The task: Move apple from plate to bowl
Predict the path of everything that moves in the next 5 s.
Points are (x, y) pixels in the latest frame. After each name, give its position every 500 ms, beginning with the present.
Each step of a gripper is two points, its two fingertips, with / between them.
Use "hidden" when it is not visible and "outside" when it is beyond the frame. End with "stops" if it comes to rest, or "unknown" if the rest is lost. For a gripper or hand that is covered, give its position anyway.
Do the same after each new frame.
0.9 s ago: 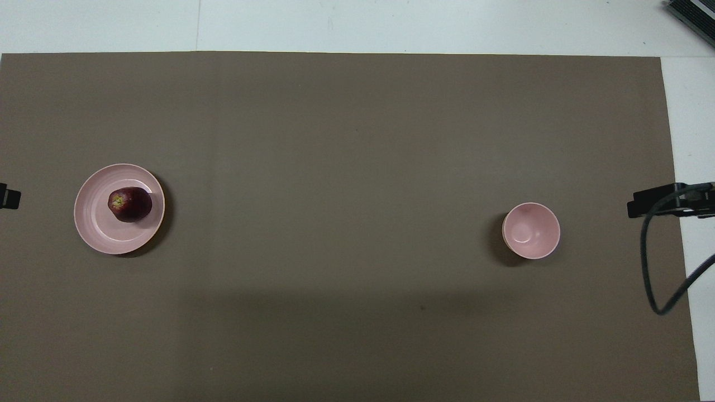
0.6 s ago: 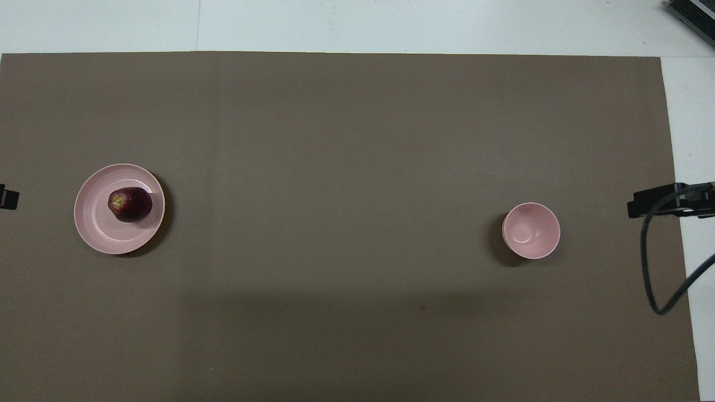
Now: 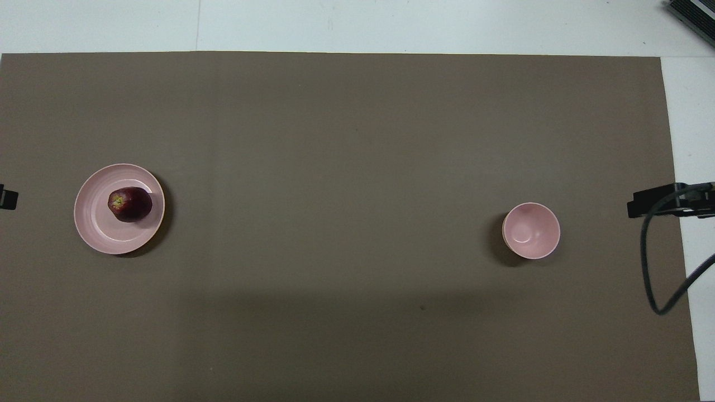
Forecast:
dark red apple: (130, 204) (130, 204) (130, 204) (130, 204) (130, 204) (126, 191) (142, 190) (204, 204) (295, 215) (349, 214) (356, 213)
robot's left gripper: (8, 202)/outside (33, 191)/outside (91, 188)/(39, 187) (131, 195)/(86, 193) (149, 201)/(108, 200) (143, 194)/(112, 193) (151, 187)/(120, 185) (248, 203)/(221, 204) (338, 217)/(311, 221) (365, 203)/(337, 209) (368, 204)/(341, 209)
robot's right gripper: (699, 209)/(633, 209) (699, 209)/(633, 209) (699, 209)/(633, 209) (707, 213)/(642, 212) (666, 219)/(605, 211) (584, 222)/(533, 200) (500, 224)/(462, 191) (442, 221)/(416, 179) (394, 222)/(376, 178) (379, 230)/(362, 186) (366, 229)/(353, 193)

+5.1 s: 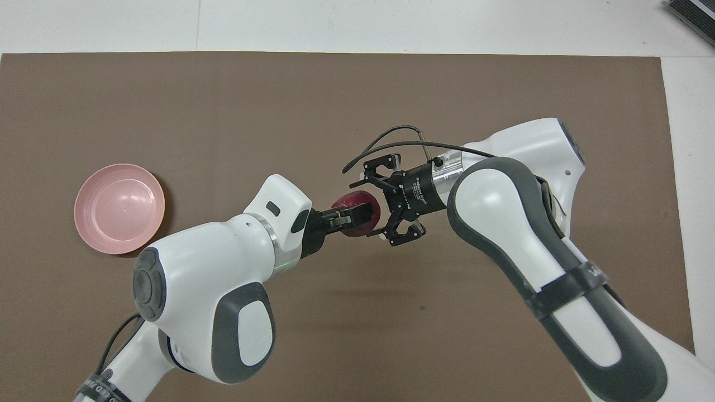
dark red apple: (356, 213) (356, 211) (365, 205) (470, 195) (530, 208) (533, 217) (530, 230) stops
robot's left gripper: (369, 204)/(341, 209) (373, 204)/(340, 209) (372, 200)/(331, 205) (340, 205)/(299, 209) (261, 220)/(210, 215) (210, 206)/(156, 204) (147, 185)/(86, 180) (58, 187)/outside (40, 187)/outside (33, 190)/outside (34, 190)/outside
robot's right gripper: (366, 229)/(354, 194) (367, 228)/(354, 195) (401, 212)/(389, 181) (491, 200)/(472, 176) (553, 215)/(529, 196) (557, 218)/(528, 198) (602, 181)/(557, 169) (665, 173)/(607, 168) (694, 194)/(630, 188) (685, 194)/(622, 190) (686, 194)/(623, 189)

